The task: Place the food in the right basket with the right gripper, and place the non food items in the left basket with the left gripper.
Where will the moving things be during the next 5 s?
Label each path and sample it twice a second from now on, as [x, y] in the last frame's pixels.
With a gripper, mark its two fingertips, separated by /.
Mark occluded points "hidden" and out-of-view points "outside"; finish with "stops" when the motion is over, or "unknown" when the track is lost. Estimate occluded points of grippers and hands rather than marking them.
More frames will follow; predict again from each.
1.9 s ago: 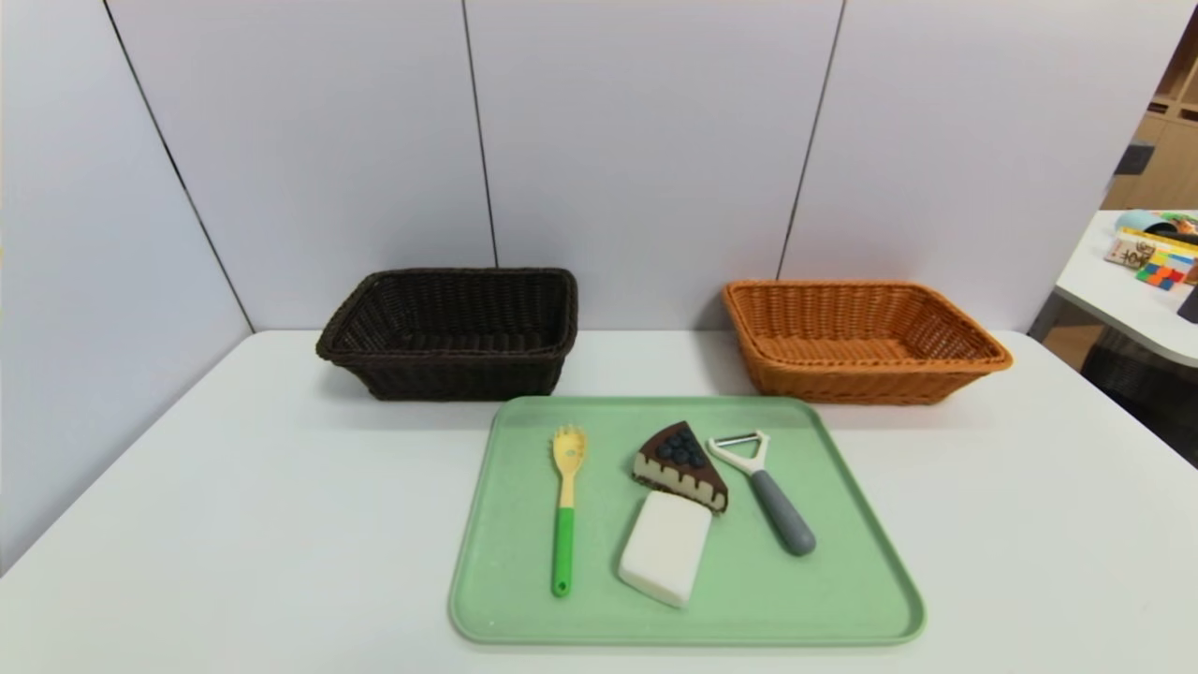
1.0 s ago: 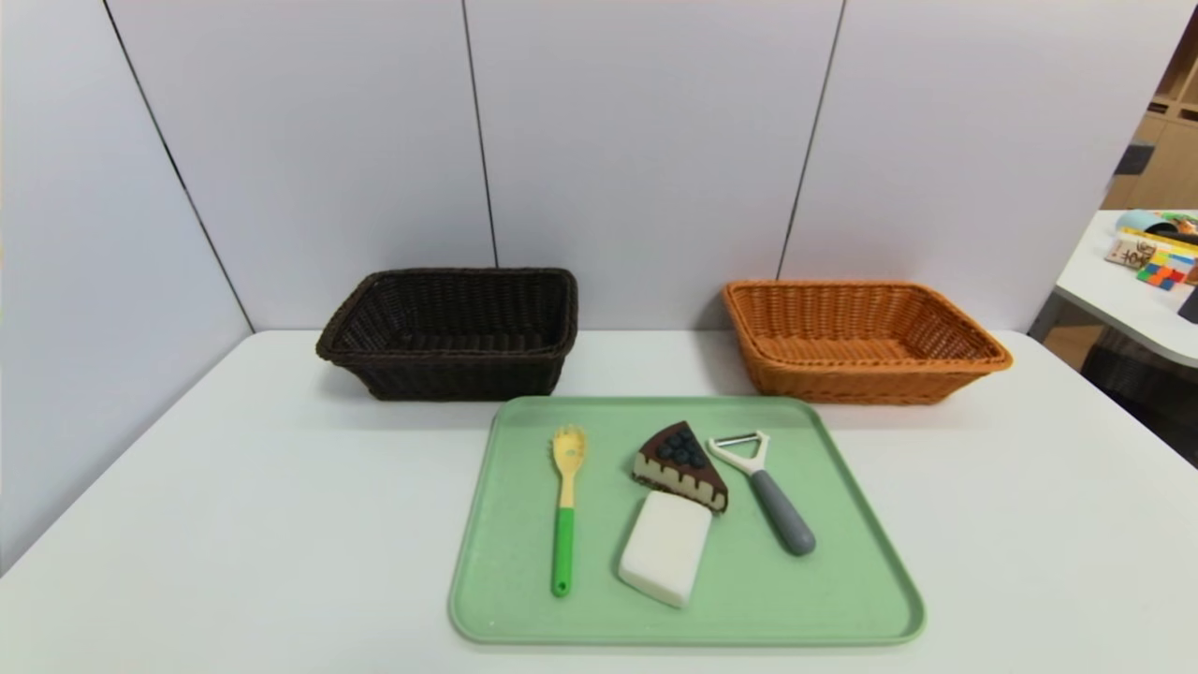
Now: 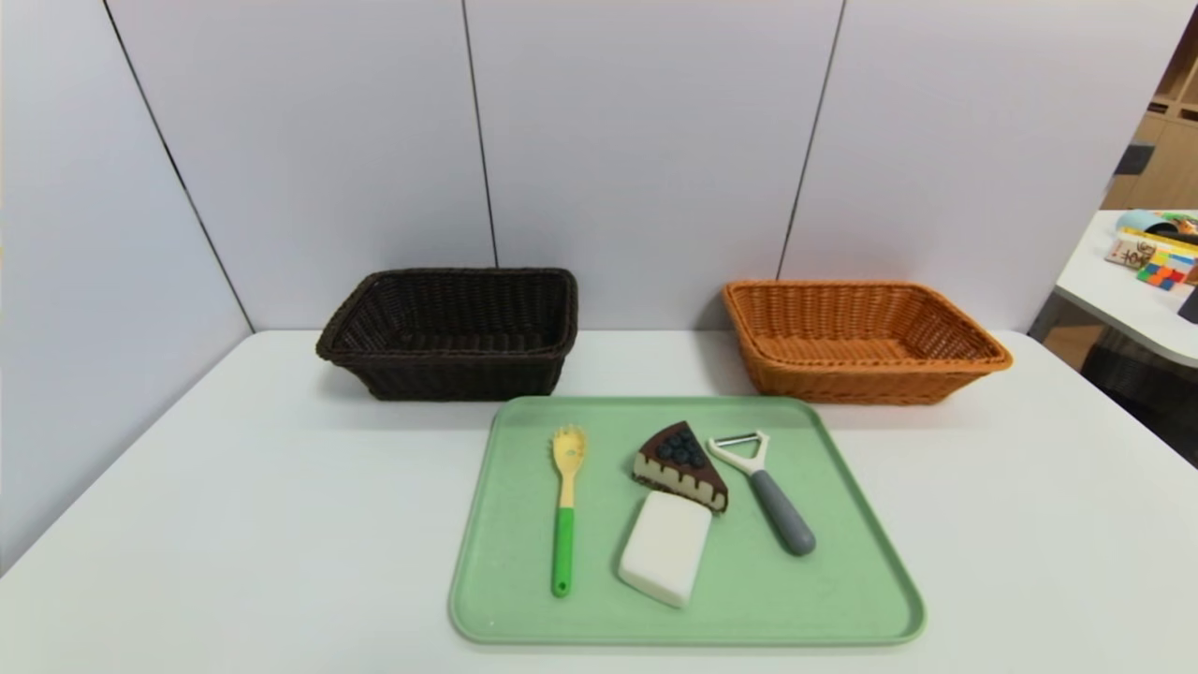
robot's left gripper: outside outside outside outside [46, 328]/[151, 363] [234, 318]/[340, 342] [315, 357]/[417, 382] [330, 378]/[431, 406] [331, 393]/[432, 424] [323, 398]/[425, 430] [315, 403]/[418, 436]
robot's right gripper: outside outside outside outside outside [1097, 413]/[1157, 359] [973, 441]/[1031, 383] [867, 396]/[930, 355] [795, 389]/[865, 362] [748, 397]/[831, 388] [698, 428]/[778, 407]

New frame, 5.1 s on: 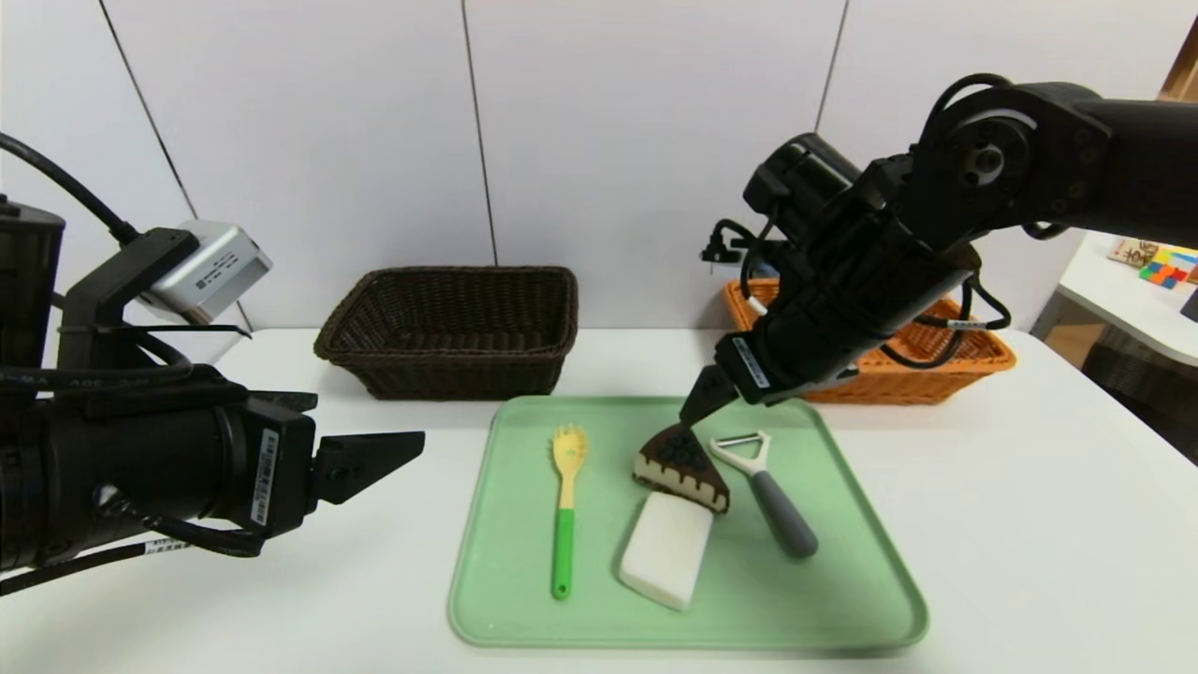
robot's right gripper: [691, 425]/[769, 402] [661, 446]/[735, 413] [665, 474]/[737, 434] [665, 488]/[735, 447] [671, 491]/[738, 450] [675, 482]/[740, 441] [672, 480]/[736, 438] [663, 484]/[726, 440] [664, 479]/[706, 446] [675, 472]/[698, 453] [669, 464]/[692, 444]

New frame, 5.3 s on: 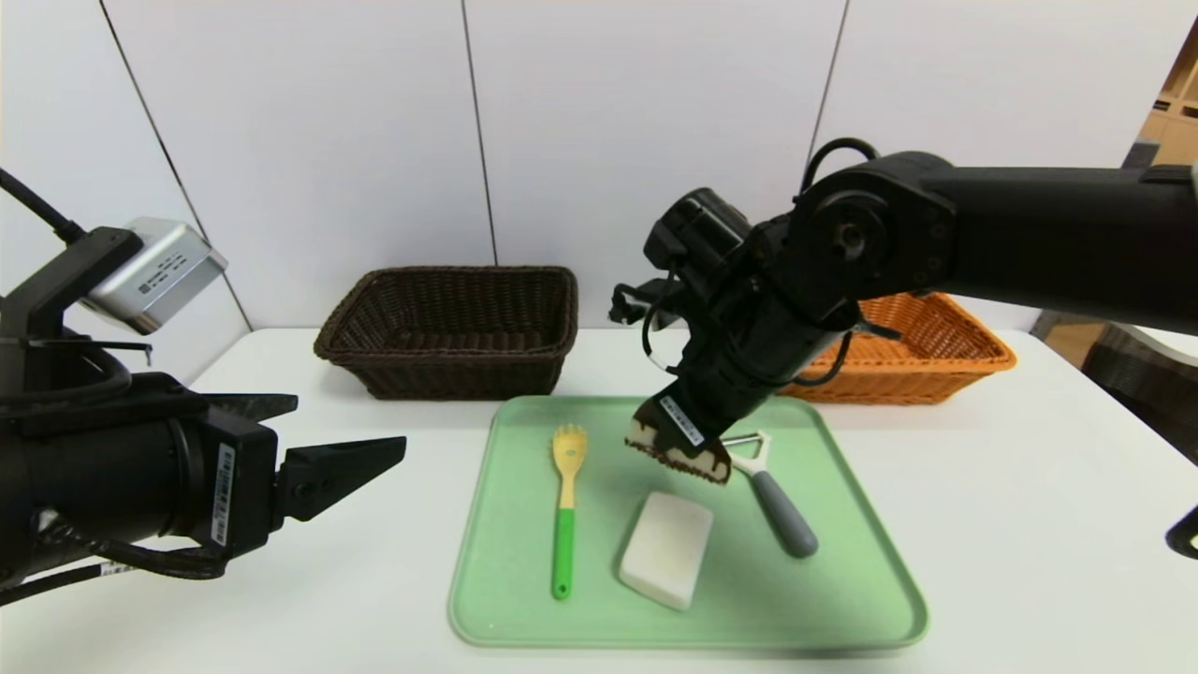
chocolate blueberry cake slice: [678, 438] [737, 360] [796, 287] [841, 261] [848, 275] [850, 295] [847, 305] [843, 314] [837, 322] [826, 329] [815, 336]
robot's right gripper: [668, 445]/[692, 424] [709, 361]/[733, 337] [789, 289]/[815, 272] [833, 257]/[861, 243] [847, 279]/[874, 268] [844, 295]/[870, 284] [841, 306]/[866, 295] [840, 317]/[864, 306] [830, 325]/[872, 307] [826, 331]/[885, 306] [822, 286]/[894, 253]

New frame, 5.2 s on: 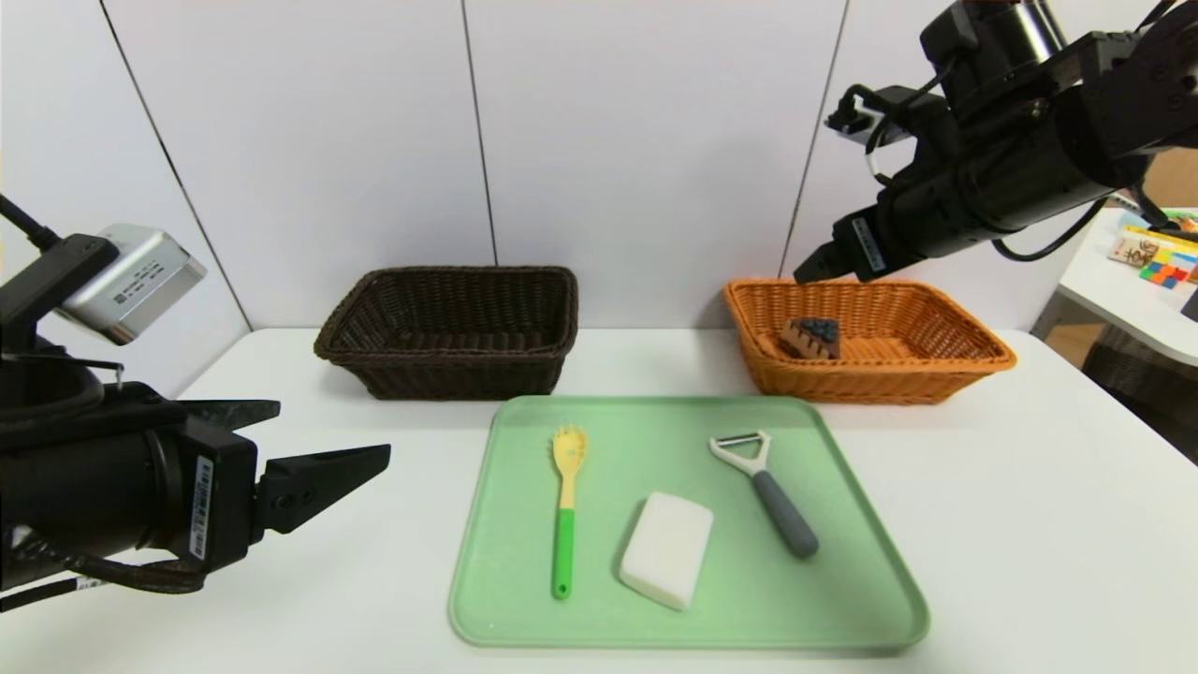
robot's left gripper: [277, 412]/[384, 450] [269, 418]/[375, 458] [265, 424]/[371, 465] [259, 430]/[365, 471] stops
robot's right gripper: [810, 278]/[889, 244] [812, 349]/[905, 314] [814, 438]/[913, 401] [779, 452]/[875, 421] [748, 455]/[840, 427] [739, 480]/[830, 457] [743, 500]/[832, 476] [738, 507]/[826, 484] [741, 509]/[817, 488] [771, 495]/[782, 492] [771, 488]/[783, 485]

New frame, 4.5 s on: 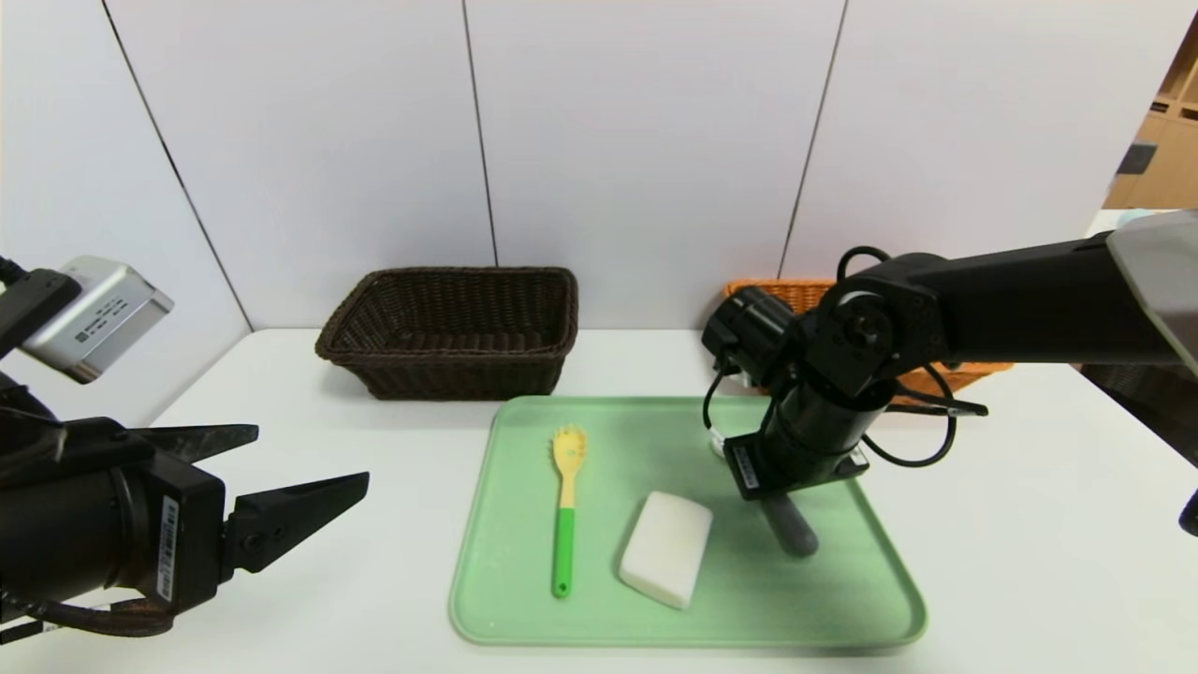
white peeler with gray handle: [767, 487] [765, 474] [741, 417] [690, 317] [639, 217] [582, 201] [523, 214] [505, 232] [513, 253] [521, 275] [514, 327]
robot's left gripper: [255, 436]/[362, 478] [255, 435]/[361, 477] [256, 432]/[362, 474] [255, 430]/[362, 471] [254, 431]/[360, 472] [254, 440]/[360, 483] [255, 449]/[360, 492] [254, 459]/[359, 504] stops
robot's right gripper: [771, 495]/[782, 492] [771, 485]/[782, 482] [752, 447]/[764, 443] [712, 360]/[726, 354] [646, 240]/[660, 235] [565, 186]/[579, 182] [509, 200]/[521, 195] [525, 251]/[535, 247] [535, 282]/[544, 277] [521, 286]/[530, 281] [513, 290]/[542, 274]

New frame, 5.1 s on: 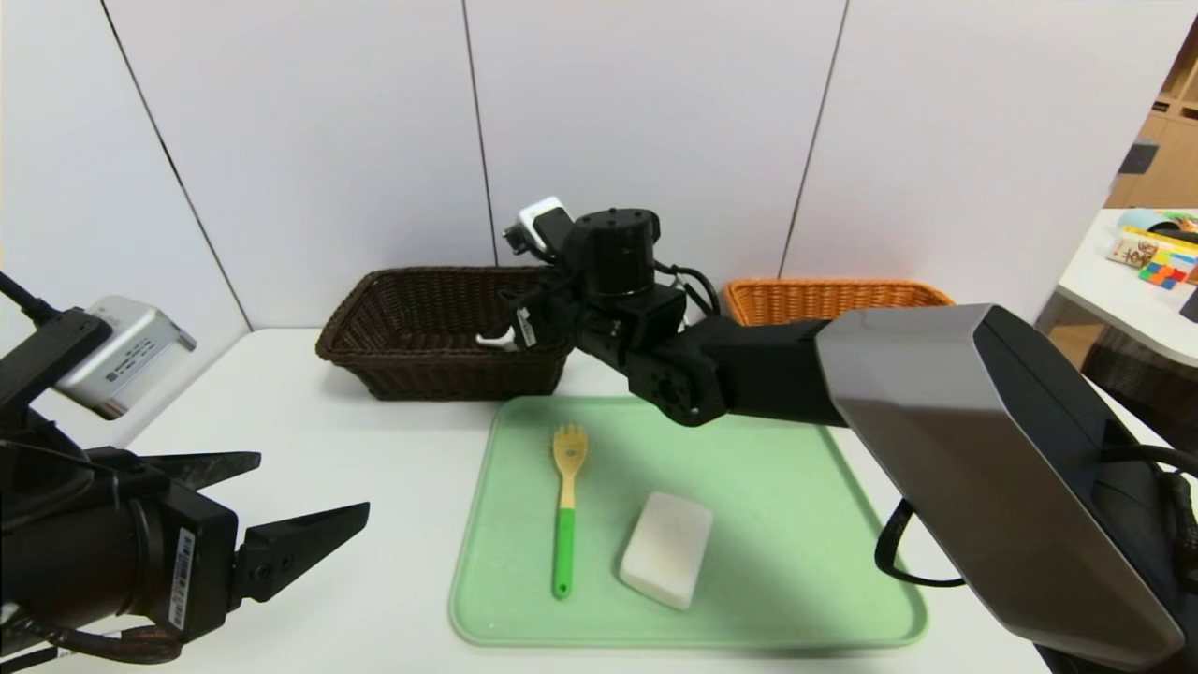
robot's left gripper: [258, 463]/[363, 507] [256, 463]/[360, 507] [246, 462]/[351, 507] [228, 469]/[333, 517] [223, 470]/[328, 519] [225, 473]/[329, 523] [231, 474]/[334, 525] [348, 437]/[460, 459] [466, 480]/[594, 489] [509, 519]/[632, 530] [514, 501]/[622, 508]
robot's right gripper: [508, 292]/[547, 271] [508, 283]/[569, 251] [555, 279]/[636, 234] [694, 303]/[795, 245] [839, 351]/[948, 294] [930, 393]/[1047, 338] [977, 425]/[1100, 370] [981, 444]/[1104, 388] [980, 445]/[1101, 388] [974, 451]/[1093, 392] [967, 451]/[1086, 392]

